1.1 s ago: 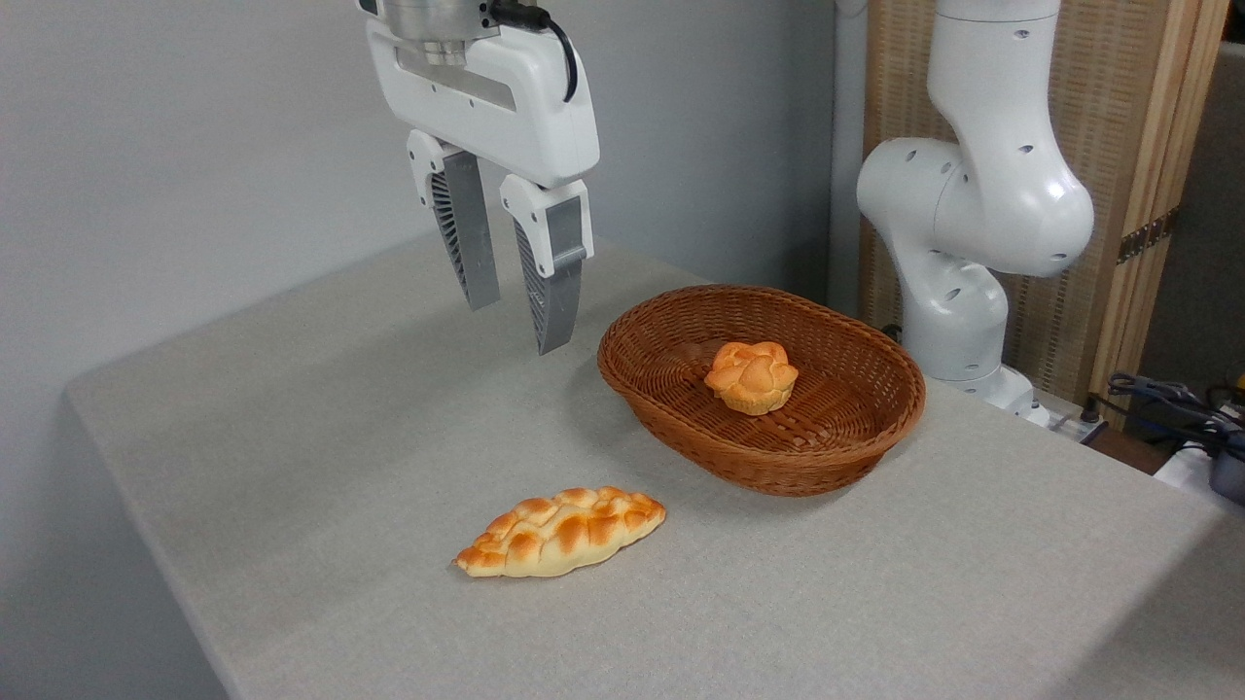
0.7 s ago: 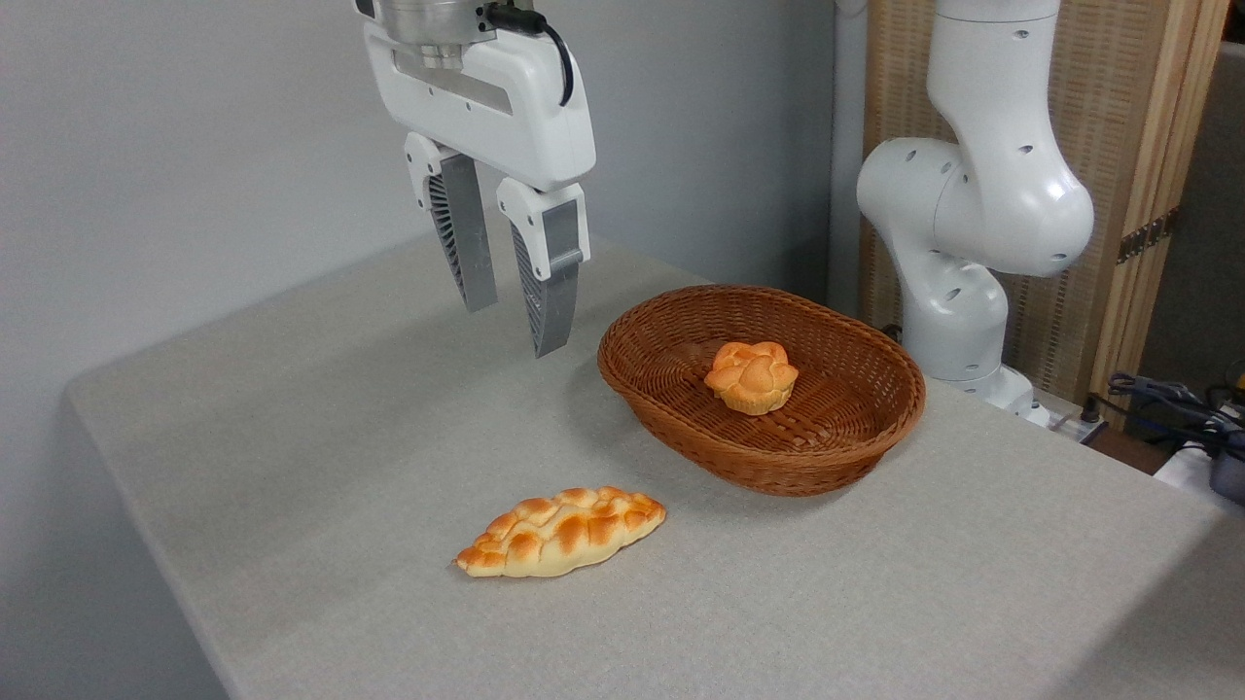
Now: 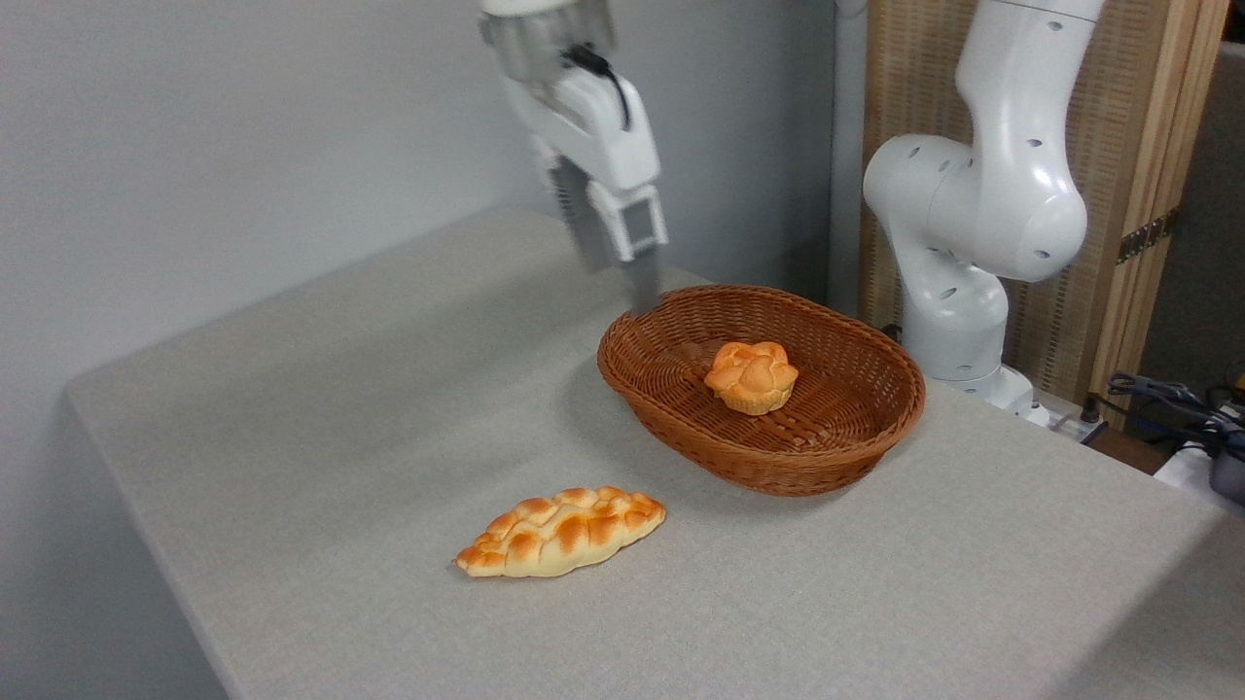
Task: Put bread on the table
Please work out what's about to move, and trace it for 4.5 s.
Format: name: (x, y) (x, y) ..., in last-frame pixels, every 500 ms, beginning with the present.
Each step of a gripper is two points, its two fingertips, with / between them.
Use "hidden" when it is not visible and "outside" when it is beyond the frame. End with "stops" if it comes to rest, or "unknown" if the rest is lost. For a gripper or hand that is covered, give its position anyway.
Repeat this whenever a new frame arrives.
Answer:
round knotted bread roll: (751, 377) (751, 377) (746, 381) (745, 383) (745, 381) (632, 384) (505, 427) (479, 447) (480, 454) (480, 461)
robot gripper: (646, 317)/(597, 270) (739, 380)/(707, 338) (755, 409)/(732, 366) (755, 414)/(733, 373) (744, 395)/(735, 377) (630, 391)/(625, 375) (506, 434)/(503, 415) (493, 438)/(479, 412) (515, 412)/(481, 373) (536, 385)/(482, 334)

